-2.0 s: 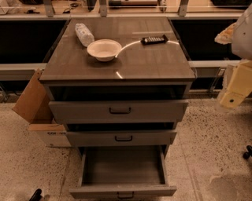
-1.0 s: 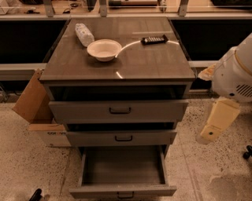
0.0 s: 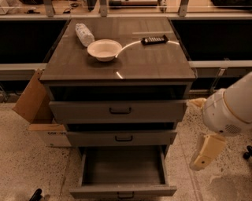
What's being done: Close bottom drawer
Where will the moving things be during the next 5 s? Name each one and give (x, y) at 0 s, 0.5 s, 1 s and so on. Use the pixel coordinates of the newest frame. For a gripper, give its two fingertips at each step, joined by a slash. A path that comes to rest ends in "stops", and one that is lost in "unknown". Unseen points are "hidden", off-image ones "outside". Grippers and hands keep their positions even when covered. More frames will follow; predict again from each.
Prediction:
robot gripper with yellow fingers: (188, 102)/(194, 168) (176, 127)/(186, 189) (172, 141)/(184, 197) (170, 150)/(184, 199) (168, 163)/(180, 199) (165, 174)/(175, 199) (161, 175)/(172, 199) (159, 180)/(170, 199) (159, 189)/(167, 199) (160, 198)/(165, 199) (162, 199)/(164, 199)

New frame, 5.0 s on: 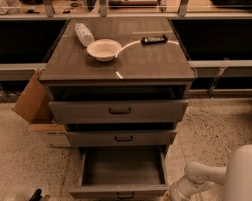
gray drawer with black handle: (123, 171) (123, 171) (123, 171) (123, 171) (123, 170) (123, 168) (123, 164) (123, 160) (123, 156) (123, 152) (123, 149)
robot gripper with yellow fingers: (162, 199)/(164, 199) (161, 199)/(162, 199) (158, 199)/(160, 199) (157, 199)/(158, 199) (156, 197)/(157, 199) (155, 195)/(157, 197) (154, 188)/(156, 191) (153, 181)/(154, 184) (152, 175)/(154, 178) (152, 169)/(154, 172) (151, 164)/(153, 168)

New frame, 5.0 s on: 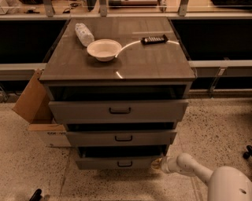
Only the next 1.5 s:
robot gripper with yellow fingers: (151, 164)/(153, 168) (151, 162)/(152, 165) (150, 160)/(152, 163) (150, 159)/(152, 162)

